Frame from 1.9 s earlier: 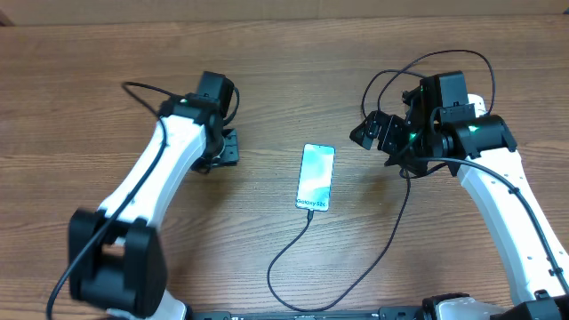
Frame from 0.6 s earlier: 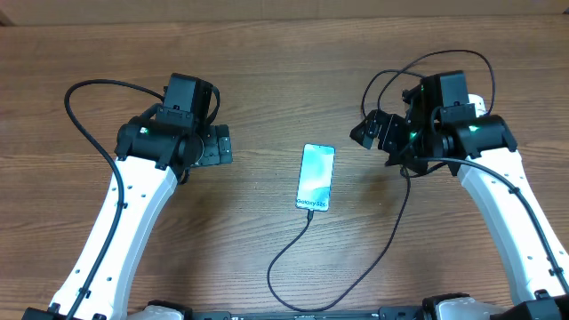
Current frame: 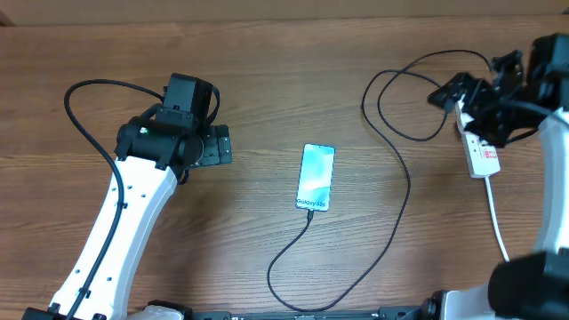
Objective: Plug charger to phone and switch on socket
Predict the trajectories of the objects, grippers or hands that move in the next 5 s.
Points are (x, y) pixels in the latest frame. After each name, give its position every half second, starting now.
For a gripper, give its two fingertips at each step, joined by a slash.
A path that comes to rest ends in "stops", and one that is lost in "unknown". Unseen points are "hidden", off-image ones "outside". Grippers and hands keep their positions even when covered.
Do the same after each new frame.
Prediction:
robot's right gripper: (433, 100)/(466, 125) (480, 88)/(507, 117) (485, 100)/(509, 128) (482, 99)/(506, 125) (462, 106)/(487, 130) (462, 107)/(487, 131) (457, 110)/(482, 134) (447, 110)/(471, 135) (450, 109)/(475, 136) (470, 107)/(499, 138) (498, 99)/(530, 138)

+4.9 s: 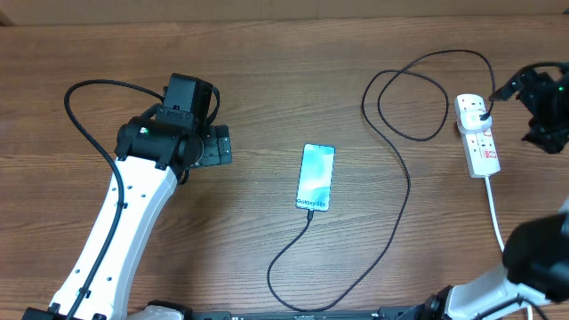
robot's left gripper: (168, 154)/(217, 148) (168, 154)/(217, 148) (168, 154)/(217, 148) (168, 154)/(217, 148) (167, 153)/(216, 147) (166, 139)/(215, 129) (159, 138)/(202, 130) (135, 141)/(183, 139) (142, 144)/(201, 156) (139, 169)/(194, 174) (144, 181)/(193, 178)
robot's right gripper: (491, 100)/(524, 137) (509, 113)/(545, 157) (514, 116)/(551, 161) stops

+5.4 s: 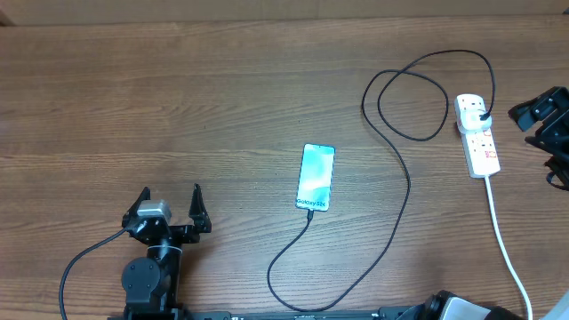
robot's right gripper: (514, 116)/(550, 161) (513, 116)/(550, 161) (513, 116)/(550, 161) (514, 116)/(550, 161) (514, 116)/(550, 161) (520, 105)/(556, 150) (480, 78)/(519, 109) (419, 108)/(456, 119) (402, 146)/(438, 149) (419, 153)/(456, 160) (413, 166)/(449, 172)

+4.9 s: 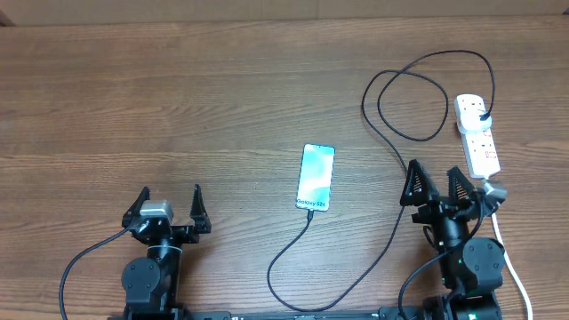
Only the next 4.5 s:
robot's right gripper: (414, 163)/(450, 170) (412, 174)/(447, 178) (412, 175)/(447, 180) (407, 177)/(452, 178) (407, 178)/(453, 178) (398, 182)/(445, 176) stops

